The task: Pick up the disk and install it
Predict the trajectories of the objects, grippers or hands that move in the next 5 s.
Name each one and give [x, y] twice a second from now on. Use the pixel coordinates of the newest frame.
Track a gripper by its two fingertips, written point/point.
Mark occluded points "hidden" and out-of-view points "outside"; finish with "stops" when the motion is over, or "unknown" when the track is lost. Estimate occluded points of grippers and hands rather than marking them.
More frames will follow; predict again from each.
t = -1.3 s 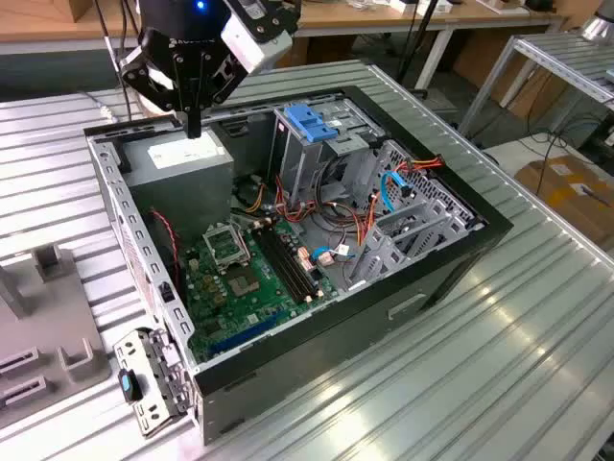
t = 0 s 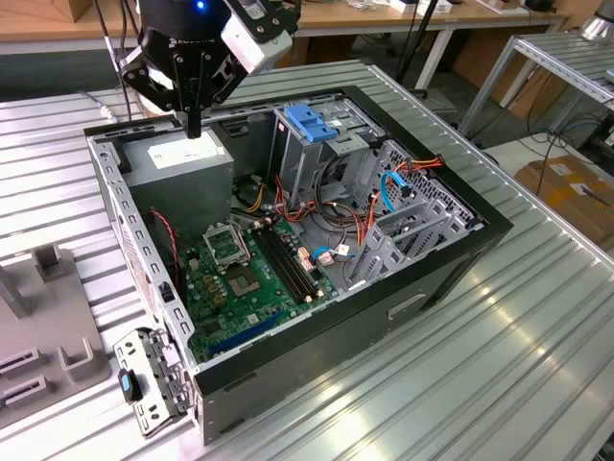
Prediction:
gripper: [194, 137]/[194, 137] [189, 138]/[189, 138] [180, 140]/[179, 140] [173, 141]/[173, 142] [167, 143]/[167, 143] [161, 144]/[160, 145] [155, 146]/[155, 146] [154, 146]/[153, 146] stops

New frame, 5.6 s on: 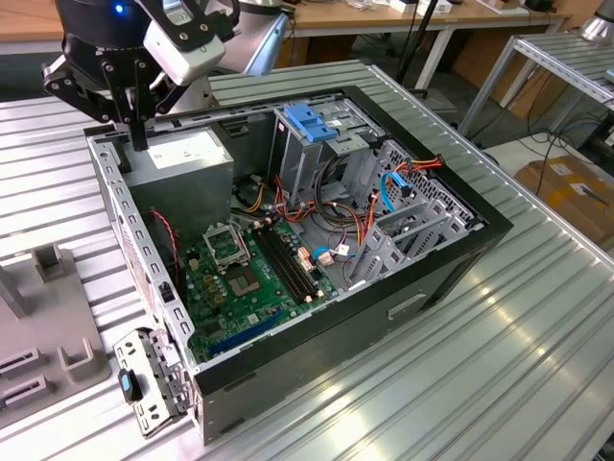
gripper: [141, 149]/[140, 149] [133, 151]/[132, 151] [124, 153]/[124, 153] [117, 154]/[116, 155] [109, 156]/[109, 156] [102, 158]/[101, 158] [90, 161]/[90, 161] [81, 163]/[80, 163] [69, 166]/[69, 166] [57, 170]/[57, 170] [49, 172]/[48, 172]

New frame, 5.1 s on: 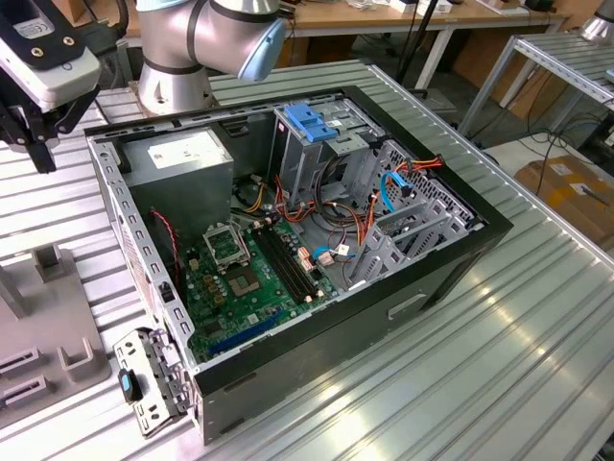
gripper: [49, 172]/[48, 172] [48, 172]/[48, 172] [48, 170]/[47, 170] [38, 170]/[37, 170] [24, 171]/[23, 172] [3, 172]/[2, 172] outside outside outside stops

